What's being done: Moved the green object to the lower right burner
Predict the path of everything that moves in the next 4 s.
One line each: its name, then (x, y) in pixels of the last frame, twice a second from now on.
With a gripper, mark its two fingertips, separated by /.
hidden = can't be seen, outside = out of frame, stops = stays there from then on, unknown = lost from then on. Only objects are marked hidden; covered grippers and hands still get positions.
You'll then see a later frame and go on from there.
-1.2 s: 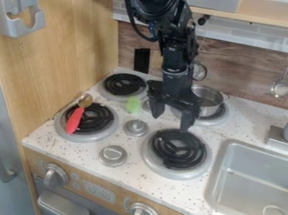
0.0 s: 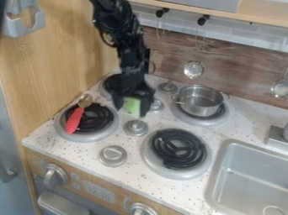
small green object: (133, 105) (133, 105) (133, 105) (134, 105) (138, 107) (142, 110) (155, 121) (176, 141) (177, 143)
black robot gripper: (118, 110)/(143, 116) (123, 101)/(146, 108) (122, 104)/(144, 111) (125, 109)/(139, 114) (129, 113)/(142, 118) (134, 116)/(147, 121) (145, 128)/(159, 134) (164, 148)/(178, 155) (165, 149)/(178, 156)

